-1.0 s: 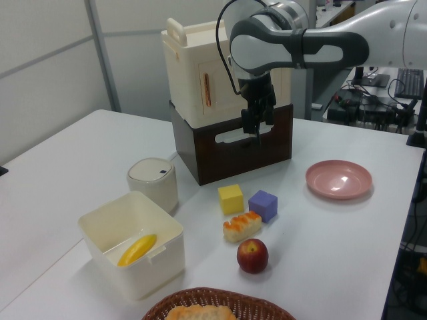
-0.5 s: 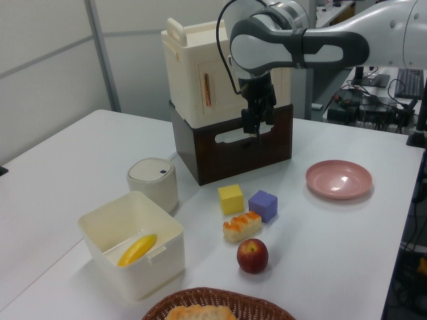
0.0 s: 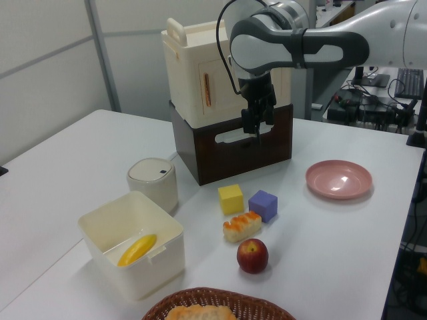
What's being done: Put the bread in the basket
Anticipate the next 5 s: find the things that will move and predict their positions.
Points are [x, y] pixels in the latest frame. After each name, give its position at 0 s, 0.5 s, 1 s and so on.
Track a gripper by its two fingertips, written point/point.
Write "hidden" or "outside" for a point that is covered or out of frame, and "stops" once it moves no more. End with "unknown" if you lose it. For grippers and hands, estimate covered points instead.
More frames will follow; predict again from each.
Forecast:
gripper: [270, 125]/[257, 143] [270, 125]/[257, 143] [270, 125]/[257, 143] [270, 125]/[257, 143] [270, 125]/[257, 143] [270, 125]/[258, 142] [270, 124]/[258, 142] [270, 125]/[257, 143] [270, 129]/[258, 147] [261, 159]/[252, 178] [242, 187]/[236, 208]

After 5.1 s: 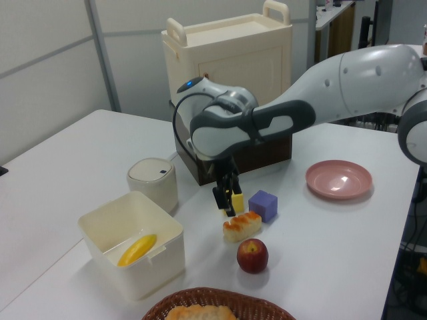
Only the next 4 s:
bread roll with orange top: [242, 227] [242, 227] [243, 227] [240, 218] [232, 219] [225, 247] hidden hidden hidden
gripper: [238, 194]/[232, 215] [231, 212]/[227, 233] [235, 223]/[233, 236] [231, 213]/[230, 218] [222, 218]/[221, 221] [211, 256]/[211, 259] [208, 252]/[202, 281] [220, 197]/[208, 225] [246, 159]/[231, 181]

